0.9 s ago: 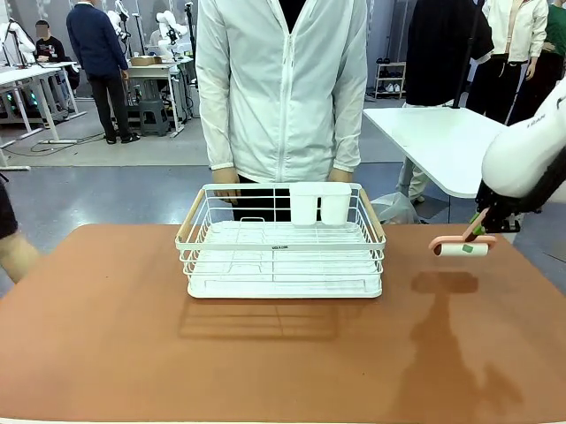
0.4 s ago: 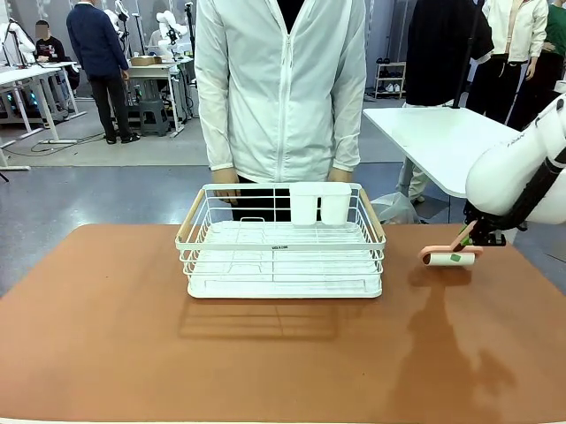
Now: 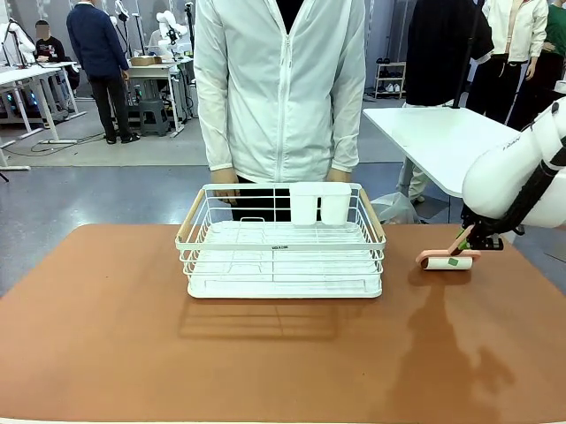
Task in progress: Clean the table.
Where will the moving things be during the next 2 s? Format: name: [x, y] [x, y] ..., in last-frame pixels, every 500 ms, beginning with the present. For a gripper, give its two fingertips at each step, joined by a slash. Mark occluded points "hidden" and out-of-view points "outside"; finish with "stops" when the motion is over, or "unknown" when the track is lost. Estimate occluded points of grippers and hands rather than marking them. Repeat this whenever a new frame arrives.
pink lint roller: [452, 255] [452, 256] [454, 270] stops
robot's right gripper: [465, 248]/[461, 237] [470, 255]/[462, 232] [495, 261]/[474, 228] [500, 255]/[477, 223] [500, 256]/[478, 223]

